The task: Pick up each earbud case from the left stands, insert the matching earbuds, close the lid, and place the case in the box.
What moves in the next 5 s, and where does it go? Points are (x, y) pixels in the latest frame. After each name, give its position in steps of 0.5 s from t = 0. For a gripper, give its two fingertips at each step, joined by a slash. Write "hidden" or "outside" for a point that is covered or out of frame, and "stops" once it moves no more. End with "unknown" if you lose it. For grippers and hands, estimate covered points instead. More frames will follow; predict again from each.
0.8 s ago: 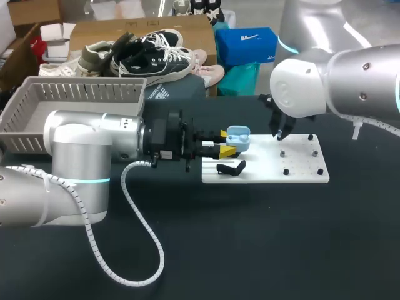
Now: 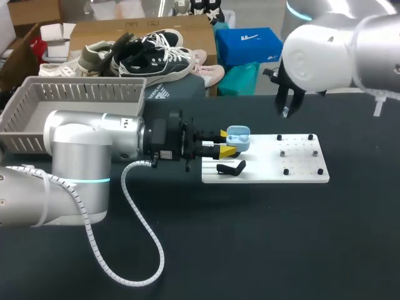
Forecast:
light blue earbud: (286, 112) (279, 106) (257, 117) (244, 125) (239, 130) (238, 131) (236, 132) (235, 133) (235, 133) (234, 136) (234, 138)
robot's right gripper: (283, 114)/(288, 116) (279, 106)/(285, 107) (253, 120)/(259, 120) (241, 127)/(247, 126) (236, 132)/(242, 132) (235, 134)/(241, 133) (233, 133)/(239, 133) (232, 134)/(238, 133) (232, 135)/(238, 134) (232, 137)/(238, 136) (219, 131)/(246, 129)

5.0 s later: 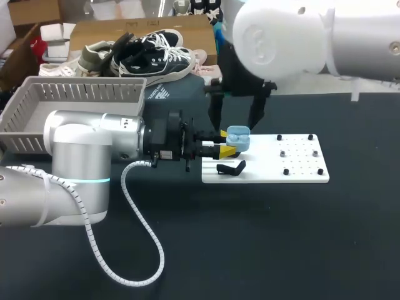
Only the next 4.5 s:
light blue earbud case: (238, 139) (238, 139) (238, 139) (238, 140) (238, 140) (230, 135) (197, 119) (143, 107) (115, 98) (119, 119)
robot's left gripper: (234, 140)/(235, 148) (234, 140)/(235, 148) (234, 140)/(235, 148) (234, 140)/(235, 148) (234, 140)/(235, 148) (228, 133)/(229, 141) (193, 118)/(194, 126) (137, 109)/(141, 115) (104, 100)/(109, 103) (106, 101)/(115, 105)
robot's right gripper: (219, 130)/(248, 127) (241, 114)/(280, 119) (242, 123)/(281, 129) (242, 127)/(281, 131) (242, 131)/(281, 135) (251, 116)/(290, 121) (270, 124)/(307, 135) stops

